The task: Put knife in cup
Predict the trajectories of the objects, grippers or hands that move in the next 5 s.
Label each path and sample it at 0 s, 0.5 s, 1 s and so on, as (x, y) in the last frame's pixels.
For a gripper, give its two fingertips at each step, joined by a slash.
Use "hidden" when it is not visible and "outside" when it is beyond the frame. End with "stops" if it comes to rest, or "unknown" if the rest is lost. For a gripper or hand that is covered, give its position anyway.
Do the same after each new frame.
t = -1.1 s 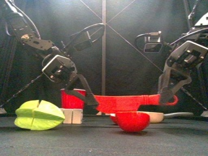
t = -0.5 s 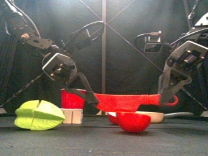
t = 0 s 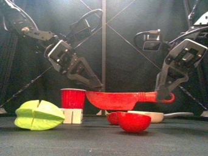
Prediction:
red plastic knife: (125, 99) (125, 99) (117, 69) (111, 60) (108, 60) (102, 60) (96, 64) (92, 73) (88, 77) (86, 77) (83, 75)
left gripper: (102, 86)/(101, 90) (100, 65)/(99, 72) (89, 44)/(88, 53) (78, 44)/(77, 53) (67, 59)/(65, 68) (61, 69)/(57, 77) (57, 71)/(54, 78) (56, 70)/(52, 78) stops
right gripper: (159, 101)/(157, 98) (158, 99)/(156, 97) (144, 71)/(143, 69) (131, 59)/(132, 58) (126, 58)/(128, 56) (120, 55)/(122, 54) (114, 57)/(115, 56) (108, 64)/(109, 62) (103, 66)/(105, 64) (101, 66)/(103, 64) (98, 64)/(100, 63)

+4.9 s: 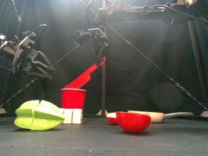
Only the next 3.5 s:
red plastic knife: (83, 76) (84, 70) (83, 72) (85, 78) (85, 81) (83, 87) (81, 92) (81, 92)
right gripper: (98, 65)/(100, 64) (98, 60)/(100, 59) (98, 62)/(100, 60) (100, 66)/(101, 64) (99, 68)/(101, 66) (98, 67)/(102, 65) (102, 65)/(106, 63) (109, 64)/(112, 63)

